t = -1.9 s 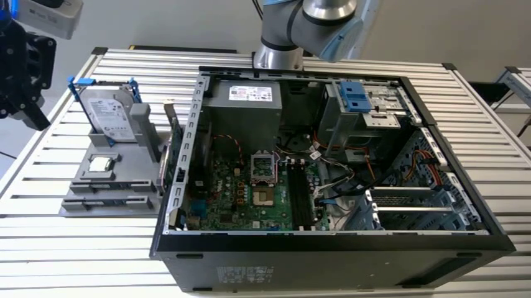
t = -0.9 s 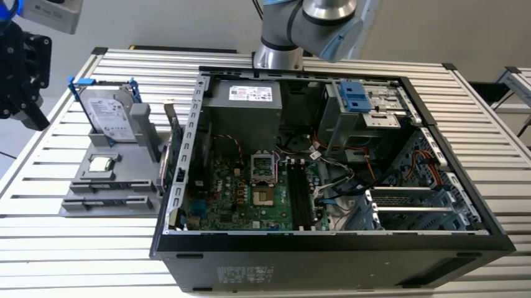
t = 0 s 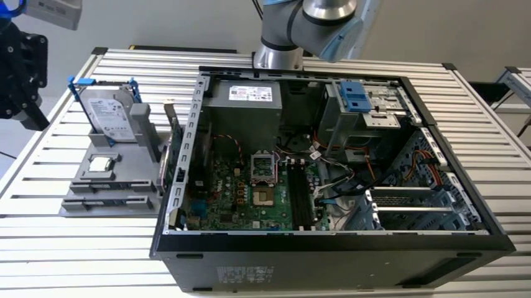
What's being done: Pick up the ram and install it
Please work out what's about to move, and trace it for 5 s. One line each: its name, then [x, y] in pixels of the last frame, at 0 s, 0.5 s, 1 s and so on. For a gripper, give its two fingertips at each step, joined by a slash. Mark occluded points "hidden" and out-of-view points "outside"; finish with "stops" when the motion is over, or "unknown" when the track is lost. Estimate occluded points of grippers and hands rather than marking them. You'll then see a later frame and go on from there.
gripper: [39, 126]/[39, 126] [39, 126]/[39, 126] [39, 126]/[39, 126] [39, 127]/[39, 127] [39, 127]/[39, 127] [38, 127]/[38, 127] [38, 127]/[38, 127] [46, 96]/[18, 147] stops

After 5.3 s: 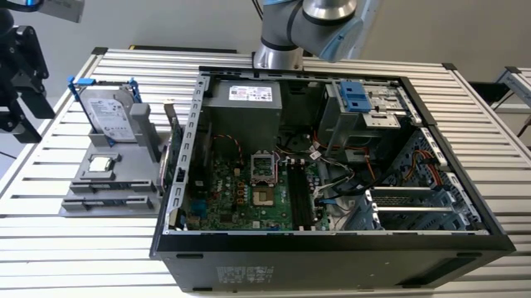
gripper: [49, 98]/[20, 148] [51, 99]/[20, 150] [54, 101]/[22, 151] [57, 102]/[26, 152] [59, 103]/[29, 153] [60, 104]/[31, 154] [61, 106]/[32, 156] [62, 108]/[34, 158] [63, 110]/[35, 159] [64, 112]/[37, 161] [65, 114]/[39, 164]

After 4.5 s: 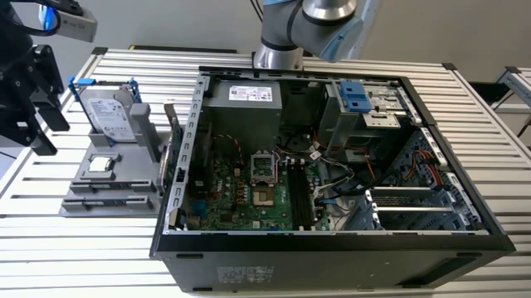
gripper: [64, 112]/[37, 161] [65, 114]/[39, 164] [67, 116]/[40, 166] [68, 118]/[42, 168] [69, 120]/[44, 169] [71, 121]/[46, 170] [72, 123]/[47, 171] [73, 125]/[49, 173] [75, 126]/[51, 174] stops

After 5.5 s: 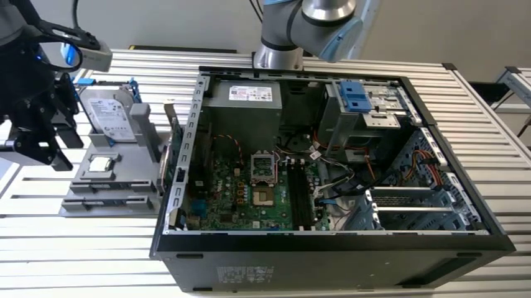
gripper: [78, 130]/[55, 178] [79, 131]/[57, 179] [80, 133]/[58, 180] [81, 134]/[59, 181] [82, 135]/[60, 182] [83, 137]/[61, 183] [84, 138]/[62, 184] [84, 139]/[63, 185] [85, 140]/[64, 186] stops

